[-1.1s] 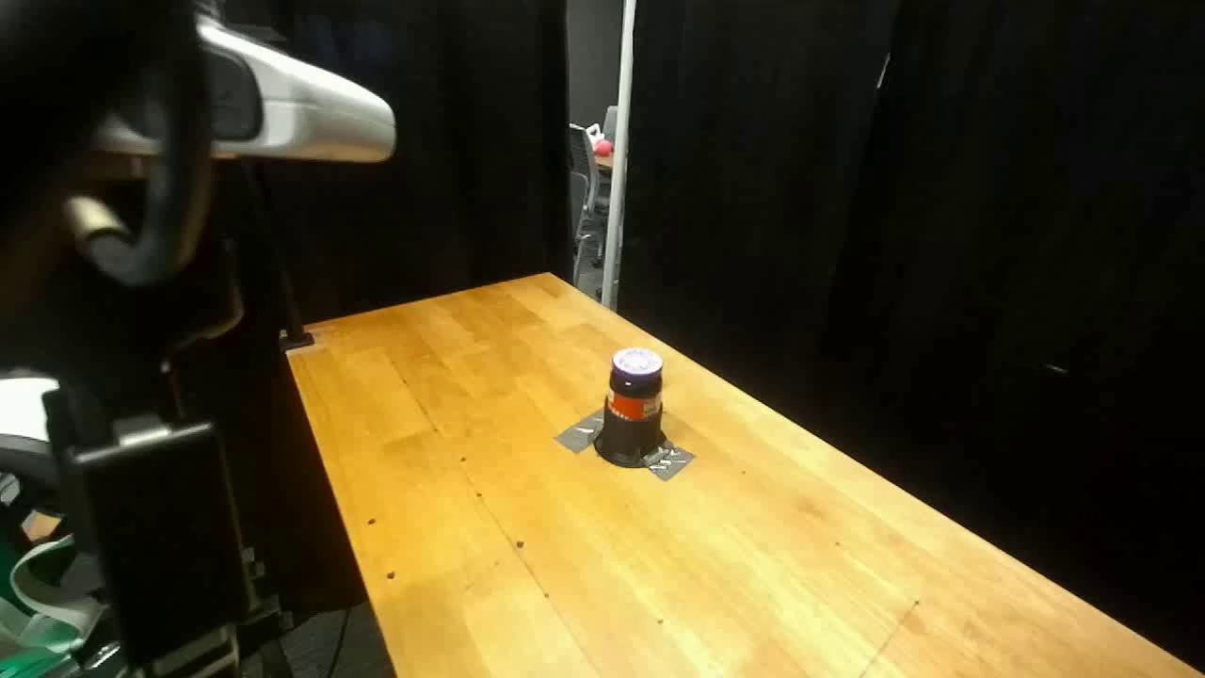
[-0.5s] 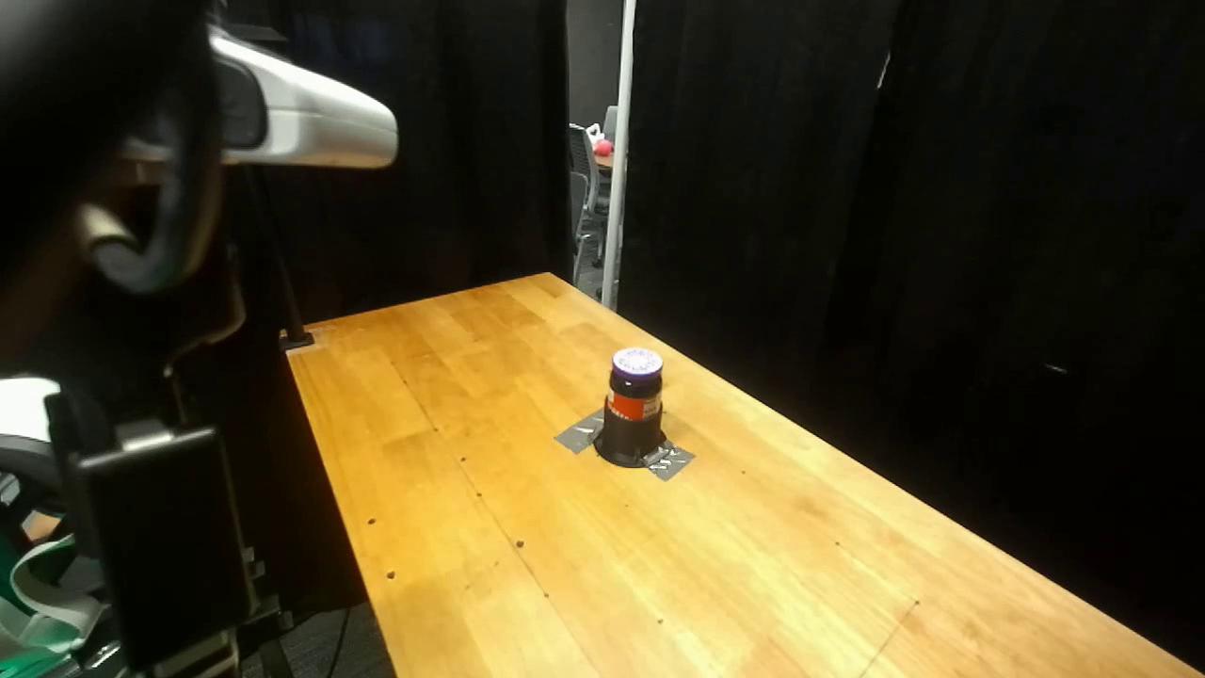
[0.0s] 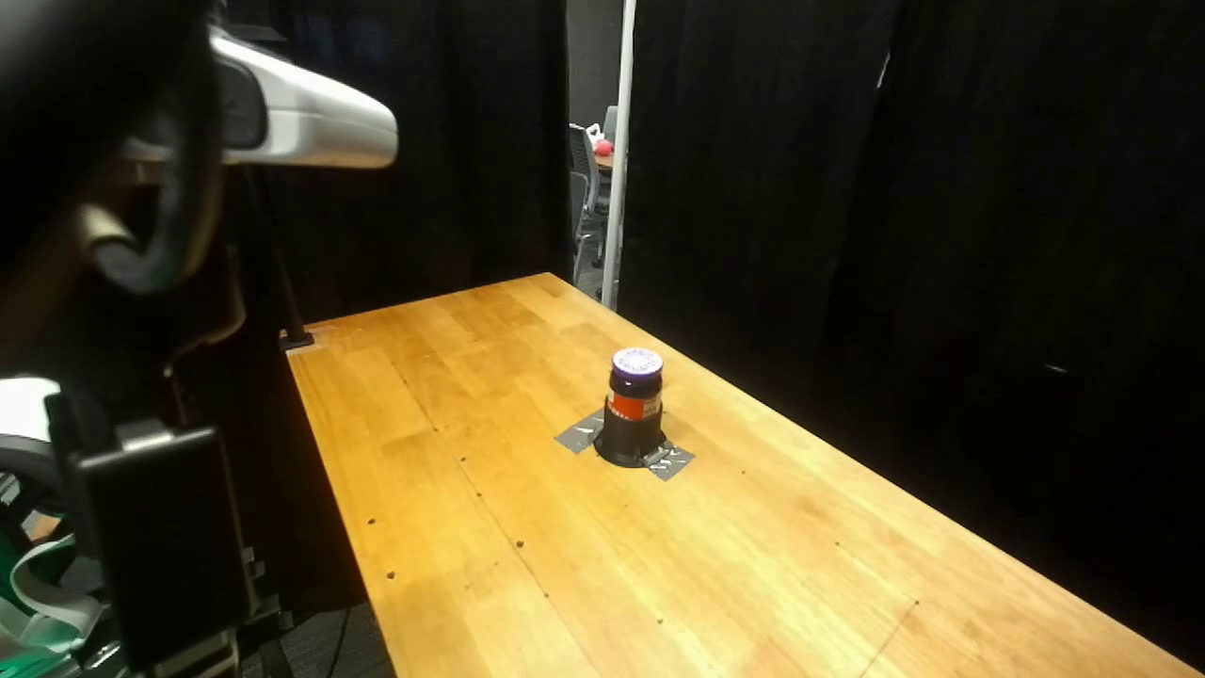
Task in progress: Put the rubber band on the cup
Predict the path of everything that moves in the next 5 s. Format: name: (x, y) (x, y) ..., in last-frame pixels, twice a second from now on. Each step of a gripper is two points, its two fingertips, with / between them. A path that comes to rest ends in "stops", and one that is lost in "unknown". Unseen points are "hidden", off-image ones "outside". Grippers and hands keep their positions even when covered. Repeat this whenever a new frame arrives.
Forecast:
thin rubber band: (190, 670) (267, 540) (367, 410) (481, 322) (552, 317) (614, 317) (643, 336) (659, 355) (646, 372) (635, 377) (628, 381)
gripper: outside/(152, 562) (246, 599)/(226, 489) (387, 422)/(360, 379) (520, 327)/(475, 307) (597, 320)/(551, 299) (639, 337)/(596, 314) (667, 353)/(628, 330) (686, 374)/(647, 350) (667, 388)/(631, 362) (654, 396)/(618, 369) (633, 402)/(597, 377)

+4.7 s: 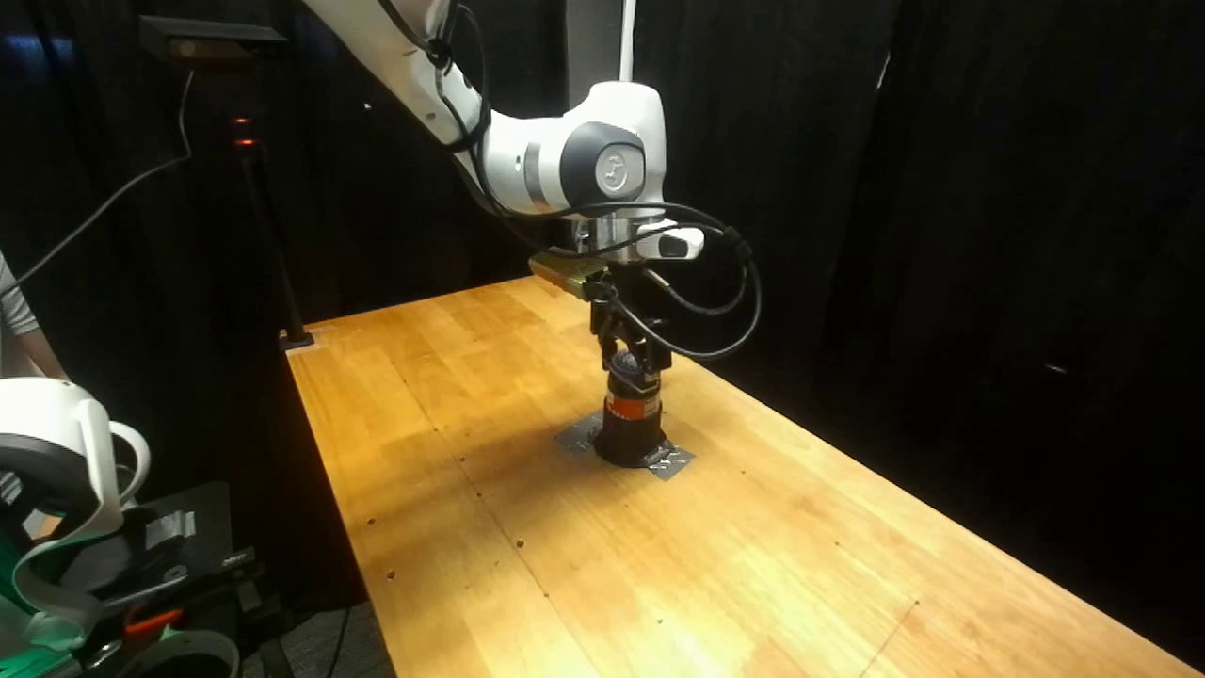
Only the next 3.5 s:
gripper: (647, 395)/(612, 369) (627, 404)/(591, 380) (608, 410)/(587, 395) (589, 413)/(585, 411) (593, 395)/(589, 391) (582, 399)/(579, 395) (590, 388)/(586, 383) (569, 376)/(565, 372)

